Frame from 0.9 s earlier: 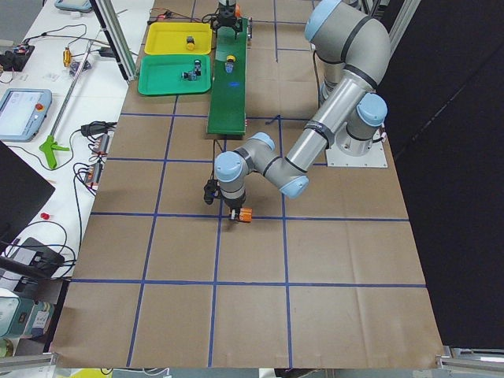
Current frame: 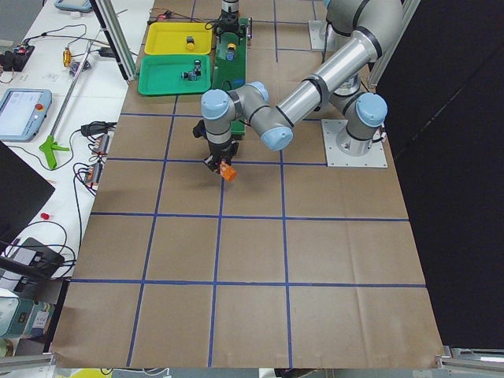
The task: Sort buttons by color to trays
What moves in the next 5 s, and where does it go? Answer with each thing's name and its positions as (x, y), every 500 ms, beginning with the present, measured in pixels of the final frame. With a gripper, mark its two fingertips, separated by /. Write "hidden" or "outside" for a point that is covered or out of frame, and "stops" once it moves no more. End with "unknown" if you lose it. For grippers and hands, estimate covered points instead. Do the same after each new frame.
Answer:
orange cylinder: (226, 171) (228, 148) (230, 125) (231, 113) (230, 108) (228, 99) (229, 91) (230, 83) (230, 76) (231, 69) (231, 62)
yellow button with blue base: (231, 52) (229, 42) (228, 32) (224, 21) (208, 17) (183, 19) (183, 28) (184, 37) (184, 44) stops
robot's left gripper: (219, 172)/(228, 165) (217, 136)/(229, 134) (224, 119)/(235, 118) (227, 112)/(238, 112) (219, 108)/(240, 107) (227, 94)/(247, 86) (240, 69)/(252, 56) (241, 57)/(244, 42) (240, 56)/(240, 39) stops
robot's right gripper: (238, 46)/(221, 45) (237, 45)/(222, 44) (232, 39)/(226, 39) (229, 26)/(223, 25) (210, 13)/(203, 12) (186, 20)/(180, 19) (185, 39)/(179, 38) (189, 36)/(175, 34) (201, 11)/(184, 7) outside outside

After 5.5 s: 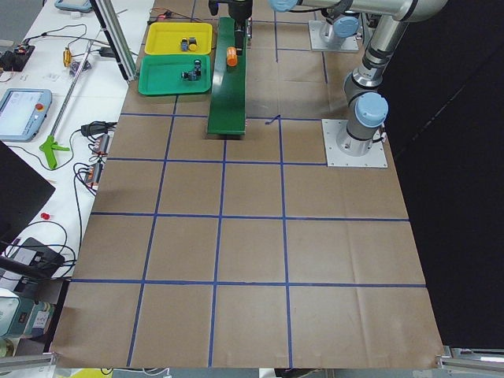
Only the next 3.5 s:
orange cylinder: (232, 56) (232, 49) (233, 43) (233, 37) (234, 31) (234, 26) hidden hidden

